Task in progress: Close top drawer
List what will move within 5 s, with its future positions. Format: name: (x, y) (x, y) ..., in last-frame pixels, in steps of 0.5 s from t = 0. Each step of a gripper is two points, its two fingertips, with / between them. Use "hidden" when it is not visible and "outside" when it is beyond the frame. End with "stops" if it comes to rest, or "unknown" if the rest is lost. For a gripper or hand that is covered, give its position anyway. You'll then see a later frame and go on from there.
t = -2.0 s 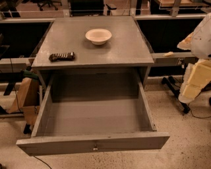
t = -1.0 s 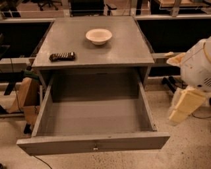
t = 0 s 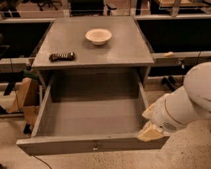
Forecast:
gray wooden drawer: (95, 111) (95, 111) (95, 111) (95, 111) (95, 111) (95, 110) (95, 109) (95, 108) (95, 102) (95, 96) (95, 96)
white gripper with yellow fingers: (139, 137)/(143, 115) (139, 134)/(142, 126) (140, 136)/(143, 132) (141, 139)/(144, 136) (142, 143)/(145, 139) (138, 142)/(141, 138) (133, 141)/(136, 137) (131, 142)/(134, 134) (129, 150)/(134, 121) (127, 148)/(131, 107) (120, 130)/(118, 99)

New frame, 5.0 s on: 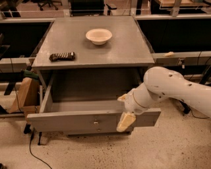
gray wooden drawer: (95, 96) (95, 96) (95, 96) (95, 96) (95, 96) (95, 95) (95, 94) (95, 92) (95, 90) (95, 84) (95, 81)
white gripper with yellow fingers: (120, 130)/(118, 99) (120, 113)/(120, 99) (124, 103)/(124, 100) (126, 108)/(126, 105) (127, 113)/(127, 110) (121, 117)/(121, 114) (117, 118)/(117, 115) (117, 118)/(116, 111) (117, 120)/(115, 106) (120, 125)/(116, 95) (118, 113)/(117, 92)

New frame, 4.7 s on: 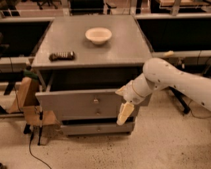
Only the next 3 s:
gray wooden drawer: (95, 82) (95, 80) (95, 80) (95, 79) (95, 78) (95, 76) (95, 75)
white gripper with yellow fingers: (119, 123)/(116, 92) (117, 108)/(117, 91) (118, 97)/(118, 93) (122, 96)/(123, 92) (122, 101)/(126, 89) (120, 107)/(127, 85) (119, 109)/(128, 84)

